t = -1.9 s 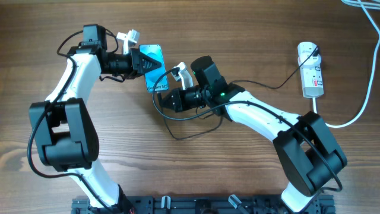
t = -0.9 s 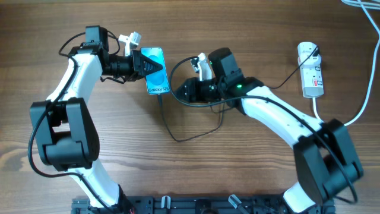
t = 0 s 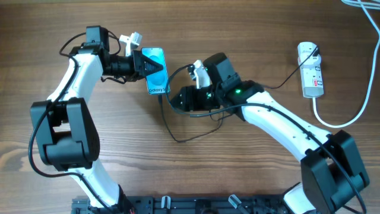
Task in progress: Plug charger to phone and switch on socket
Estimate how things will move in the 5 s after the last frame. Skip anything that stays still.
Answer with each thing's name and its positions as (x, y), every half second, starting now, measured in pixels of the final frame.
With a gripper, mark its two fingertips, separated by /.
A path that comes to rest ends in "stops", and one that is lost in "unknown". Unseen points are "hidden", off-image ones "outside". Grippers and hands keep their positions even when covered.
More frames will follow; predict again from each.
blue Galaxy smartphone: (156, 71) (161, 73) (165, 73) (166, 73) (165, 72) (164, 69) (164, 67) (173, 72) (182, 75) (187, 81) (188, 94)
black charging cable: (224, 103) (226, 104) (227, 105) (228, 105) (228, 104) (228, 103) (229, 103) (231, 107) (233, 108) (235, 109) (238, 113)
robot's left gripper: (161, 68)/(162, 68) (168, 70)/(168, 70) (172, 71)/(172, 71) (173, 70)/(173, 70) (171, 69)/(172, 69) (171, 67)/(171, 66) (170, 66)/(170, 66) (184, 70)/(184, 70) (188, 69)/(188, 69) (167, 64)/(171, 61) (148, 77)/(164, 70)
robot's right gripper: (171, 103)/(183, 103) (157, 120)/(174, 115) (158, 109)/(168, 108) (160, 111)/(164, 111) (161, 110)/(162, 110) (160, 107)/(161, 107) (157, 98)/(166, 98) (178, 92)/(181, 90) (179, 88)/(179, 88) (185, 95)/(185, 95) (187, 105)/(189, 106)

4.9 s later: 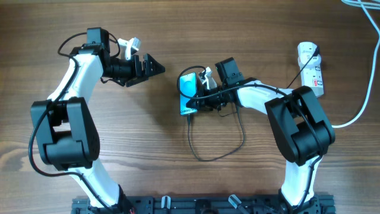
robot's left gripper: (149, 77)/(164, 70) (148, 77)/(164, 70) (148, 77)/(164, 70) (145, 78)/(162, 72) (137, 80)/(157, 74) stops
robot's right gripper: (187, 106)/(188, 106) (186, 104)/(192, 106) (184, 96)/(197, 101) (195, 93)/(216, 99) (251, 62)/(280, 75) (330, 59)/(341, 67) (308, 59)/(325, 72) (307, 57)/(326, 71) (305, 58)/(324, 72) (303, 61)/(321, 75) (311, 76)/(335, 93)

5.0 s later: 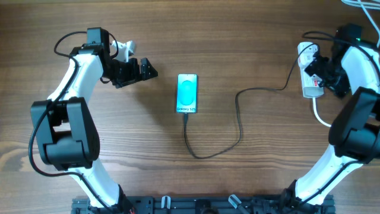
robot's right gripper: (311, 76)/(335, 93) (325, 72)/(343, 92) (319, 68)/(336, 88) (319, 69)/(336, 90) (319, 69)/(336, 90) (317, 71)/(334, 92) (327, 73)/(343, 95) (322, 69)/(337, 91) (320, 71)/(337, 91) stops

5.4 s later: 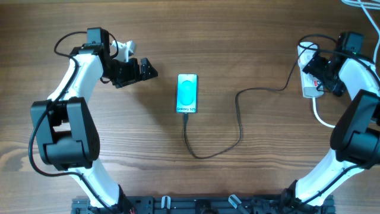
robot's left gripper: (137, 80)/(157, 74) (137, 80)/(157, 74) (137, 80)/(157, 74) (137, 80)/(157, 74) (137, 80)/(157, 74) (137, 80)/(157, 74) (137, 80)/(157, 74) (124, 55)/(149, 55) (111, 55)/(141, 59) (125, 70)/(152, 78) (119, 100)/(148, 109)
robot's right gripper: (309, 73)/(331, 89) (307, 79)/(335, 88) (313, 70)/(341, 78) (321, 64)/(350, 73) stops

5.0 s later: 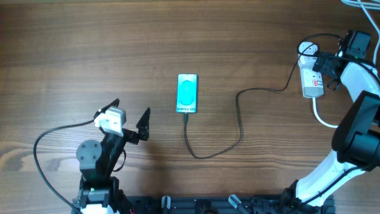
robot's left gripper: (119, 100)/(148, 109) (107, 111)/(138, 115) stops
robot's right gripper: (321, 64)/(350, 73) (321, 64)/(350, 73) (321, 64)/(350, 73) (321, 64)/(350, 73) (321, 64)/(350, 73) (321, 63)/(350, 72) (330, 27)/(366, 35) (374, 20)/outside (306, 94)/(343, 100) (282, 111)/(314, 114) (266, 105)/(297, 101)

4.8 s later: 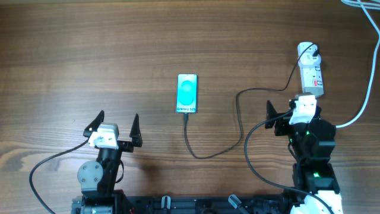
robot's right gripper: (269, 102)/(300, 99) (264, 111)/(294, 106) (264, 115)/(294, 109) (268, 112)/(301, 106) stops

